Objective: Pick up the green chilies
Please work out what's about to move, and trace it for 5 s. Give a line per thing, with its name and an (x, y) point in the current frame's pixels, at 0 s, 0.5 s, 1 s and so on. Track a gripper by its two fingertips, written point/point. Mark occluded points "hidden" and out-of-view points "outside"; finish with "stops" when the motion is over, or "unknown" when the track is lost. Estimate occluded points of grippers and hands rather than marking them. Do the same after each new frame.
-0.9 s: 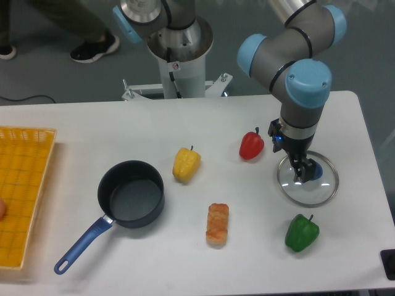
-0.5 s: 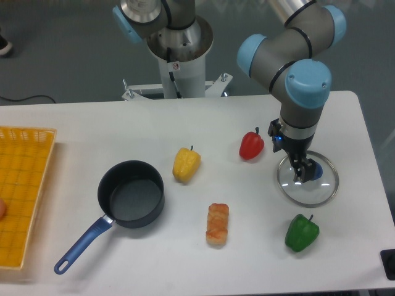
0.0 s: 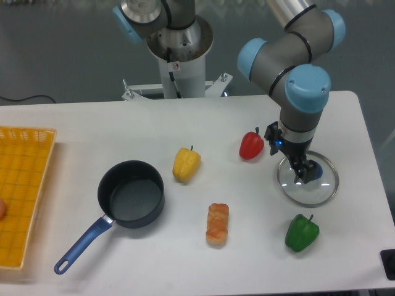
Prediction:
green bell pepper: (302, 233) (302, 233) (302, 233) (302, 233) (302, 233) (302, 233) (302, 233) (301, 233) (296, 231) (283, 222) (270, 212)
gripper: (296, 180)/(275, 154) (301, 184)/(270, 166) (317, 204)/(285, 186) (325, 220)/(295, 198) (330, 229)/(299, 208) (324, 236)/(295, 215) (322, 239)/(293, 218) (317, 241)/(289, 219) (308, 237)/(291, 224) (301, 230)/(293, 223) (282, 213)/(275, 207)

